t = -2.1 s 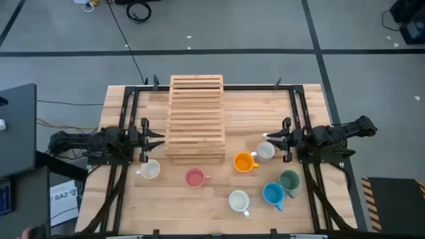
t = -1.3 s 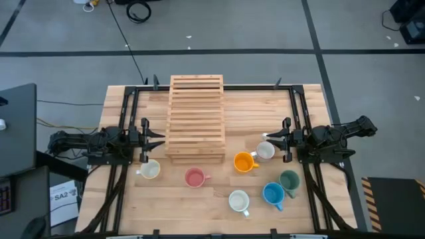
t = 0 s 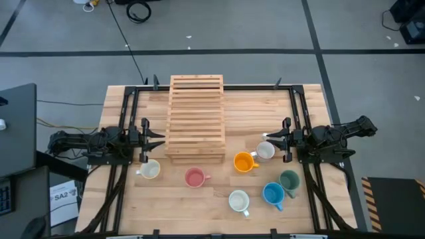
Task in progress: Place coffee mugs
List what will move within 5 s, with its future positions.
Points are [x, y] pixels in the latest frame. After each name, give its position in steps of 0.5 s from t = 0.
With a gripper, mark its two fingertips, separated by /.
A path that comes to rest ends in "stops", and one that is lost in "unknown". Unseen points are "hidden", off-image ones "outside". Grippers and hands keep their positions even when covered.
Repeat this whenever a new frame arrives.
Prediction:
robot's left gripper: [165, 138]/[165, 142] [165, 134]/[165, 139] [160, 126]/[159, 136] [156, 133]/[155, 141] [144, 153]/[144, 161] [133, 162]/[134, 171] [134, 165]/[134, 175] [138, 169]/[138, 177] [138, 171]/[139, 175] stops

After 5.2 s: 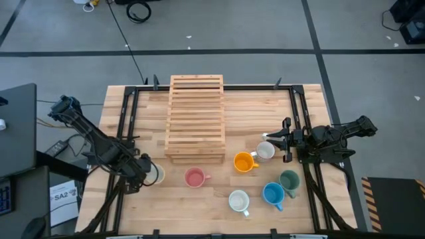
pale pink patterned mug: [155, 174] [161, 167] [166, 161] [172, 143] [184, 111] [200, 84] [205, 71] [208, 73] stops
robot's left gripper: [140, 176]/[140, 179] [145, 177]/[145, 180] [155, 168]/[154, 172] [161, 142]/[161, 146] [170, 112]/[170, 115] [189, 85]/[190, 88] [195, 76]/[196, 78] stops

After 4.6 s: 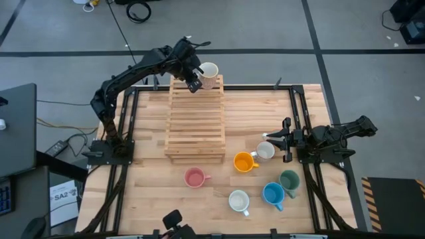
robot's left gripper: [195, 78]/[197, 81] [195, 78]/[197, 81] [194, 77]/[198, 82] [193, 76]/[198, 83] [189, 71]/[194, 78] [176, 84]/[179, 92] [173, 100]/[174, 108] [176, 103]/[177, 112] stops
robot's right gripper: [266, 139]/[266, 136] [266, 139]/[266, 136] [266, 139]/[266, 136] [266, 139]/[266, 136] [266, 139]/[266, 136] [269, 135]/[269, 131] [280, 123]/[279, 119] [262, 120]/[264, 112] [245, 138]/[247, 130] [240, 150]/[240, 142] [240, 158]/[240, 150]

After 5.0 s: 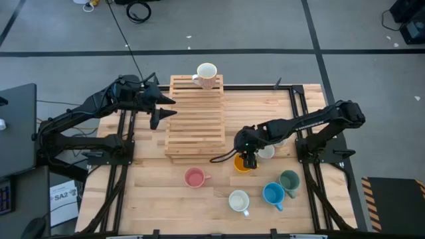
yellow mug: [244, 162] [245, 162] [245, 162] [249, 159] [247, 143] [236, 124] [221, 107] [216, 105] [213, 108] stops
robot's left gripper: [176, 103]/[177, 112] [176, 103]/[177, 112] [176, 103]/[177, 112] [176, 103]/[177, 112] [176, 103]/[177, 112] [176, 103]/[177, 112] [178, 105]/[178, 114] [184, 109]/[184, 118] [187, 107]/[188, 117] [201, 101]/[202, 111] [194, 102]/[196, 112]
robot's right gripper: [240, 158]/[240, 150] [242, 159]/[242, 154] [242, 156]/[242, 156] [246, 153]/[246, 152] [254, 137]/[254, 136] [235, 115]/[235, 114] [229, 100]/[229, 100] [219, 101]/[220, 101] stops

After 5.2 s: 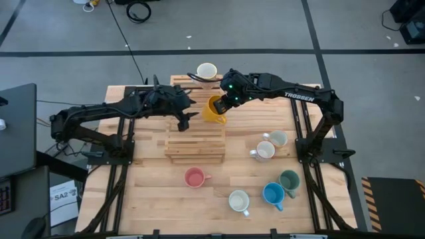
robot's left gripper: [196, 104]/[198, 113] [202, 106]/[204, 114] [202, 106]/[204, 115] [201, 107]/[203, 115] [200, 105]/[202, 114] [200, 105]/[203, 114] [197, 101]/[201, 109] [194, 96]/[198, 104] [191, 108]/[194, 117] [196, 111]/[199, 120] [196, 104]/[200, 112]
robot's right gripper: [220, 104]/[221, 104] [221, 104]/[222, 104] [220, 104]/[222, 104] [218, 104]/[221, 103] [217, 102]/[221, 100] [215, 103]/[218, 101] [214, 107]/[217, 106] [215, 104]/[218, 102] [218, 98]/[221, 96] [228, 97]/[232, 94] [224, 103]/[228, 100]

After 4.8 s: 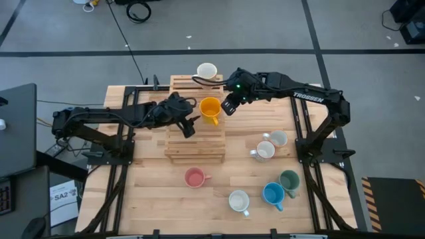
robot's left gripper: [196, 107]/[200, 116] [194, 99]/[199, 108] [192, 93]/[197, 100] [193, 100]/[197, 109] [194, 98]/[199, 107] [193, 97]/[198, 105] [190, 94]/[196, 102] [191, 105]/[196, 114] [195, 118]/[200, 127] [197, 115]/[203, 122] [198, 114]/[201, 119]
robot's right gripper: [226, 100]/[229, 96] [223, 108]/[226, 104] [222, 110]/[225, 106] [227, 101]/[230, 98] [222, 104]/[225, 100] [221, 106]/[224, 103] [219, 111]/[221, 107] [226, 109]/[229, 105] [239, 102]/[242, 98] stops

